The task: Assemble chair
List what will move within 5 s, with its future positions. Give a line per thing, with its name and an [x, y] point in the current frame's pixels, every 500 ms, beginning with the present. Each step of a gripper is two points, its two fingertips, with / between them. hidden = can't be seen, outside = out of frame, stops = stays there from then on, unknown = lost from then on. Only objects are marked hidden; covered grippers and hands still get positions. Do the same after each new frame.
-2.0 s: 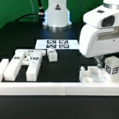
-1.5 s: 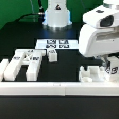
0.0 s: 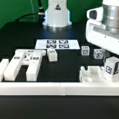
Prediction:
gripper: [109, 64]/[117, 68] [108, 63]/[118, 68] [102, 63]/outside [102, 65]/outside [103, 67]/outside [108, 66]/[118, 65] [108, 66]/[118, 67] [106, 65]/[116, 69] [107, 65]/[115, 70] [103, 62]/outside [101, 65]/outside

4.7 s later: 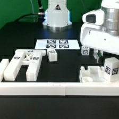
gripper: [103, 63]/outside [100, 66]/outside [100, 67]/outside [105, 67]/[116, 65] [106, 67]/[116, 66] [105, 66]/[116, 68] [107, 65]/[116, 69] [110, 65]/[116, 70] [104, 62]/outside [102, 64]/outside [99, 67]/outside

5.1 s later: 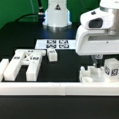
gripper: [100, 67]/outside [101, 68]/outside [106, 68]/[115, 67] [105, 67]/[116, 67] [108, 66]/[117, 69] [109, 65]/[117, 70] [104, 63]/outside [102, 64]/outside [103, 66]/outside [101, 68]/outside [106, 68]/[116, 66]

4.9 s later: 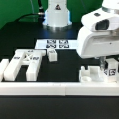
white chair seat: [98, 76] [97, 76] [97, 76] [98, 76] [99, 76] [99, 76] [99, 76] [97, 76] [97, 76] [97, 75] [90, 74]
white chair leg: [111, 70] [110, 71] [110, 71] [112, 71] [112, 71] [112, 71] [112, 71] [110, 71] [109, 71] [109, 71] [101, 71]
gripper: [106, 68]/[117, 66] [105, 67]/[116, 67] [106, 66]/[116, 69] [108, 65]/[116, 69] [104, 64]/outside [101, 66]/outside [101, 68]/outside [101, 69]/[118, 65] [105, 68]/[114, 67] [104, 67]/[114, 68] [98, 65]/[108, 68]

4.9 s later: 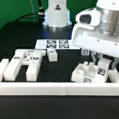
white chair seat: [91, 74] [88, 73] [89, 74] [87, 74] stops
white chair leg: [102, 71] [97, 70] [98, 71] [96, 70] stops
gripper: [100, 66]/[111, 68] [93, 64]/[102, 68] [88, 59]/[107, 67] [82, 53]/[102, 61] [80, 50]/[102, 56] [61, 44]/[81, 47] [55, 47]/[76, 49] [47, 49]/[66, 50] [46, 50]/[65, 50] [47, 50]/[65, 49] [42, 50]/[59, 49]

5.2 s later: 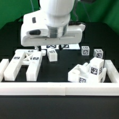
white chair leg: [52, 54] [52, 54] [52, 54] [52, 54] [52, 54] [52, 54] [52, 54] [52, 54] [53, 51] [54, 45] [52, 44]
gripper: [41, 50]/[58, 49] [40, 50]/[58, 49] [43, 50]/[60, 48] [44, 52]/[61, 50] [45, 55]/[62, 53] [45, 57]/[61, 55] [45, 58]/[58, 56] [48, 58]/[55, 57] [49, 53]/[57, 52] [50, 47]/[58, 47] [47, 47]/[55, 46]

